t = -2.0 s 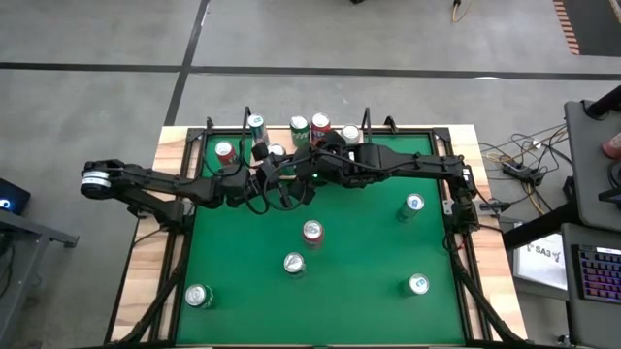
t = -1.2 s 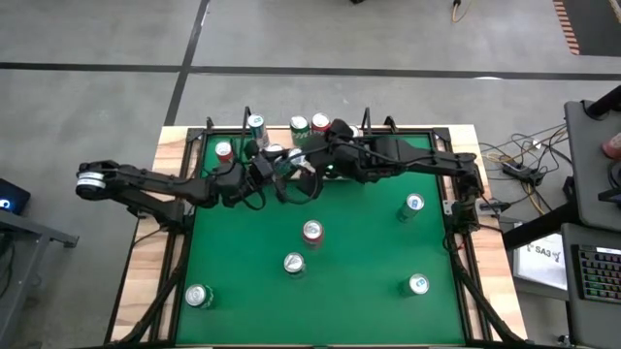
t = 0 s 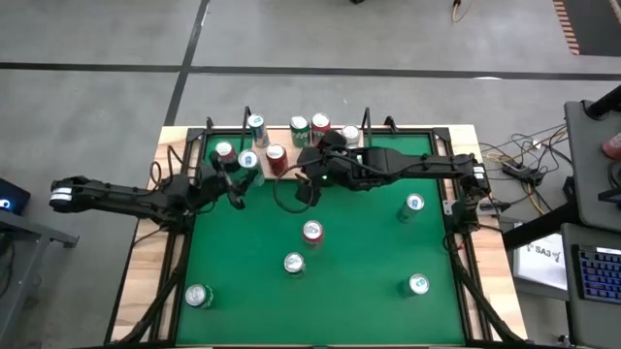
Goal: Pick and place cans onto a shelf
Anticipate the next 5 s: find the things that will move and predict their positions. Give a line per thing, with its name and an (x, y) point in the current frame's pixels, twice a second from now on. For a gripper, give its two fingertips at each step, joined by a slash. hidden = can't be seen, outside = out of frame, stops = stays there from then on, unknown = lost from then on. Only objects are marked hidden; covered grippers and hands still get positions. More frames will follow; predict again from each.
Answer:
slim blue and silver can: (251, 168) (253, 180) (251, 176) (257, 174) (264, 174) (286, 183) (300, 192) (297, 184) (297, 183) (297, 182) (289, 175)
robot's left gripper: (250, 157)/(257, 168) (252, 169)/(253, 184) (251, 165)/(252, 180) (259, 164)/(260, 179) (259, 161)/(260, 180) (251, 171)/(249, 195) (266, 176)/(263, 198) (287, 171)/(290, 193) (294, 174)/(297, 197) (299, 172)/(303, 194) (299, 174)/(303, 190)
robot's right gripper: (296, 173)/(307, 152) (274, 202)/(278, 179) (260, 198)/(266, 175) (259, 188)/(267, 166) (266, 187)/(270, 172) (290, 208)/(287, 192) (295, 205)/(292, 189) (294, 201)/(293, 185) stops

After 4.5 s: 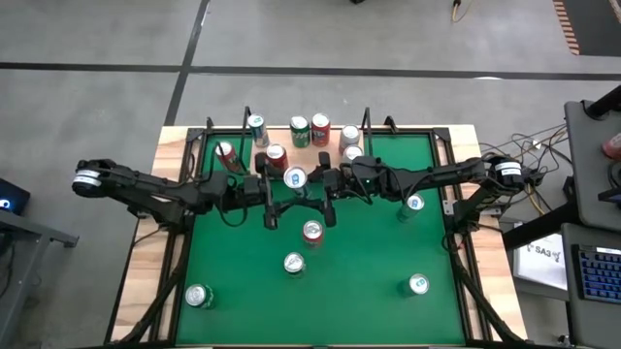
slim blue and silver can: (297, 182) (289, 175) (281, 168) (271, 168) (260, 173) (256, 175) (255, 174) (254, 174) (256, 171) stops
robot's left gripper: (299, 172)/(303, 194) (299, 174)/(303, 190) (281, 159)/(289, 172) (261, 162)/(270, 171) (253, 169)/(263, 177) (253, 176)/(263, 183) (256, 178)/(267, 184) (251, 171)/(261, 178) (253, 167)/(263, 174) stops
robot's right gripper: (294, 200)/(293, 184) (294, 199)/(293, 183) (296, 192)/(300, 168) (299, 187)/(304, 163) stops

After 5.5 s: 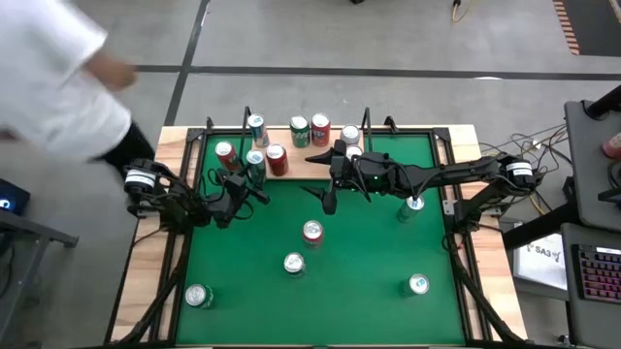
robot's left gripper: (252, 163)/(263, 168) (252, 162)/(263, 167) (257, 162)/(268, 168) (253, 161)/(267, 167) (253, 160)/(268, 166) (257, 157)/(272, 163) (255, 156)/(270, 162) (254, 154)/(269, 159) (251, 150)/(267, 156) (245, 145)/(262, 151) (276, 186)/(283, 199)

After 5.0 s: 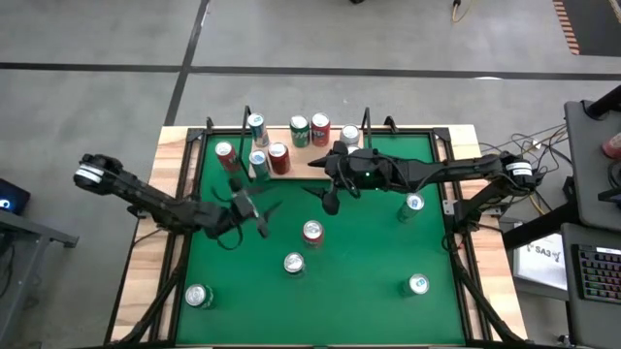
slim blue and silver can: (259, 167) (259, 167) (259, 167) (259, 164) (258, 161) (258, 158) (258, 152) (258, 151) (258, 148) stops
robot's left gripper: (276, 186)/(283, 199) (268, 203)/(268, 204) (263, 184)/(263, 184) (262, 173)/(262, 173) (260, 166)/(260, 166) (259, 161)/(259, 161) (257, 152)/(257, 152) (258, 150)/(258, 150) (259, 149)/(259, 149) (260, 147)/(260, 147) (260, 142)/(260, 142)
robot's right gripper: (303, 187)/(307, 166) (307, 191)/(311, 169) (313, 195)/(317, 173) stops

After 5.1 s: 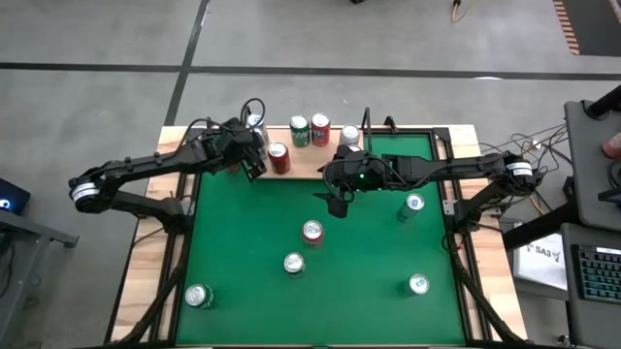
robot's left gripper: (261, 142)/(261, 142) (270, 149)/(270, 149) (276, 180)/(276, 180) (273, 187)/(273, 187) (270, 182)/(270, 182) (271, 175)/(271, 175) (270, 174)/(270, 174) (270, 174)/(270, 174) (270, 173)/(270, 173) (274, 176)/(274, 176) (279, 178)/(280, 180)
robot's right gripper: (313, 194)/(317, 172) (313, 193)/(318, 173) (313, 207)/(320, 188) (332, 215)/(344, 201) (373, 209)/(391, 200) (398, 205)/(418, 197) (406, 208)/(425, 199) (405, 207)/(424, 199) (403, 210)/(419, 203) (396, 201)/(409, 196) (374, 177)/(386, 170)

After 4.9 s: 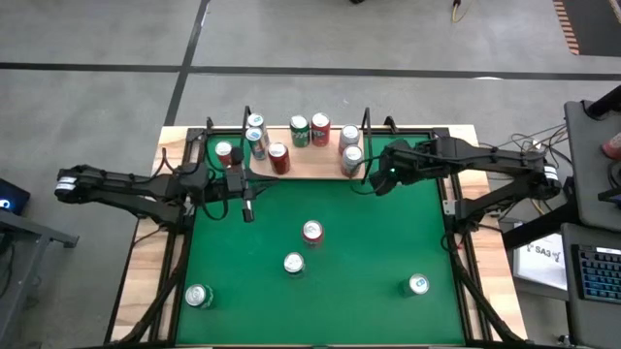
slim blue and silver can: hidden hidden (313, 171) (307, 172) (307, 172) (307, 172) (304, 174) (288, 173) (273, 172) (261, 174) (262, 182)
robot's left gripper: (279, 178)/(279, 179) (286, 178)/(287, 184) (295, 174)/(298, 188) (300, 165)/(306, 182) (309, 163)/(316, 182) (311, 165)/(316, 179) (306, 166)/(312, 180) (291, 161)/(298, 175) (267, 160)/(275, 172) (260, 168)/(269, 179) (262, 175)/(270, 186)
robot's right gripper: (381, 179)/(394, 173) (339, 175)/(348, 166) (316, 177)/(324, 166) (310, 177)/(319, 166) (310, 177)/(319, 166) (310, 178)/(320, 166) (311, 174)/(321, 160) (308, 180)/(315, 163) (313, 191)/(318, 174) (313, 187)/(318, 170) (312, 184)/(318, 168)

